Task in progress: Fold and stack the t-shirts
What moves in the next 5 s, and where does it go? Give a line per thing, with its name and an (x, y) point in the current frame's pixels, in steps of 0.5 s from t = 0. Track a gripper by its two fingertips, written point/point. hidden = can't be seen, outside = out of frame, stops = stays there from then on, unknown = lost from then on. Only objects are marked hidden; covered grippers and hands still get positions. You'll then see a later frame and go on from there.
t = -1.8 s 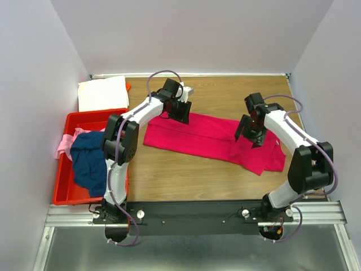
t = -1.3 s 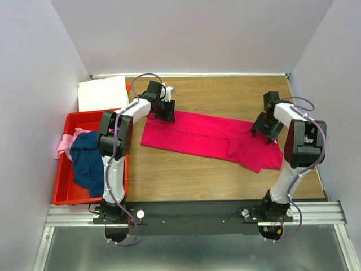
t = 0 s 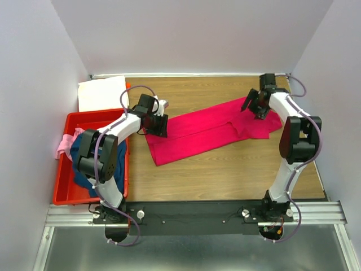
robot's left gripper: (160, 135)/(167, 136) (161, 145)/(168, 146) (180, 164)/(186, 165) (202, 178)/(208, 180) (201, 146)/(208, 149) (172, 166)/(179, 168) (168, 173)/(175, 175) (168, 174)/(175, 176) (171, 174)/(178, 176) (176, 177)/(179, 178) (177, 177)/(177, 177)
robot's right gripper: (243, 111)/(254, 118) (236, 117)/(247, 124) (227, 97)/(236, 104) (214, 93)/(224, 99) (215, 93)/(227, 98) (213, 147)/(227, 151) (219, 177)/(227, 180) (223, 183)/(228, 185) (224, 184)/(225, 184) stops

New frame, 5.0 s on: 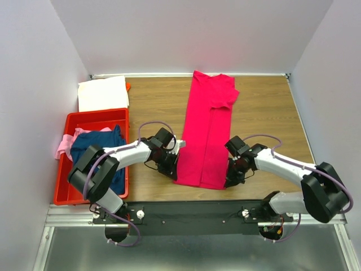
magenta t-shirt: (208, 131) (209, 121) (209, 116) (211, 112) (211, 110) stops
robot's left gripper: (177, 179)/(177, 179) (182, 154)/(182, 154) (187, 135)/(187, 135) (190, 123)/(190, 123) (189, 111)/(189, 111) (192, 109)/(192, 109) (185, 102)/(192, 100) (179, 125)/(187, 124) (181, 131)/(188, 131) (182, 132)/(188, 132) (185, 136)/(190, 136)
robot's right gripper: (225, 186)/(225, 186) (225, 165)/(225, 165) (231, 143)/(231, 143) (234, 126)/(234, 126) (234, 113)/(234, 113) (234, 112)/(234, 112) (232, 108)/(243, 110) (230, 131)/(240, 134) (231, 139)/(237, 141) (231, 142)/(233, 143) (231, 142)/(231, 142)

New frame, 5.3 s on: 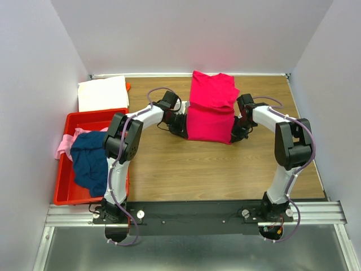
magenta t-shirt: (212, 107) (213, 108) (213, 112) (212, 120) (210, 126) (209, 132) (209, 130) (209, 127) (209, 124) stops
robot's left gripper: (187, 137)/(188, 137) (187, 135)/(187, 135) (186, 131)/(186, 131) (183, 144)/(183, 144) (184, 139)/(184, 139) (183, 129)/(183, 129) (183, 117)/(183, 117) (182, 113)/(182, 113) (170, 104)/(180, 101) (171, 116)/(181, 114) (178, 128)/(186, 127)
robot's right gripper: (231, 142)/(231, 142) (232, 142)/(232, 142) (239, 141)/(239, 141) (243, 150)/(243, 150) (244, 141)/(244, 141) (240, 123)/(240, 123) (236, 110)/(236, 110) (231, 104)/(231, 104) (228, 96)/(240, 99) (221, 105)/(232, 108) (214, 125)/(224, 128)

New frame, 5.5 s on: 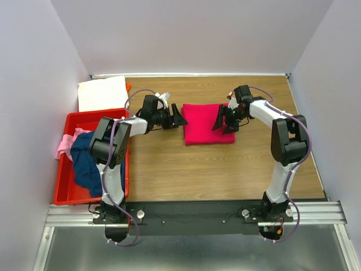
magenta t-shirt: (209, 124) (209, 124) (210, 124) (207, 123) (187, 113) (162, 102) (142, 94) (124, 87) (118, 87) (113, 86) (109, 87)
robot's left gripper: (179, 125)/(187, 123) (184, 127)/(193, 124) (196, 125)/(204, 123) (202, 125)/(202, 125) (173, 110)/(173, 110) (147, 103)/(147, 103) (127, 94)/(127, 94) (115, 83)/(115, 83) (111, 80)/(111, 80) (103, 82)/(103, 82) (97, 85)/(97, 85)

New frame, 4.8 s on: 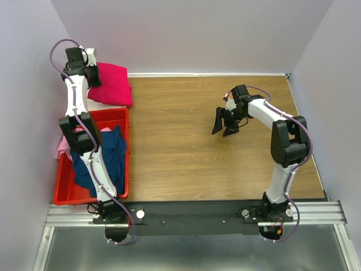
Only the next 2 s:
robot's left gripper: (100, 84)/(100, 84) (95, 86)/(96, 86) (71, 83)/(85, 80) (106, 82)/(121, 80) (159, 96)/(173, 97)
robot's right gripper: (213, 133)/(223, 136) (213, 133)/(223, 135) (213, 133)/(223, 135) (217, 124)/(229, 126) (225, 121)/(237, 124)

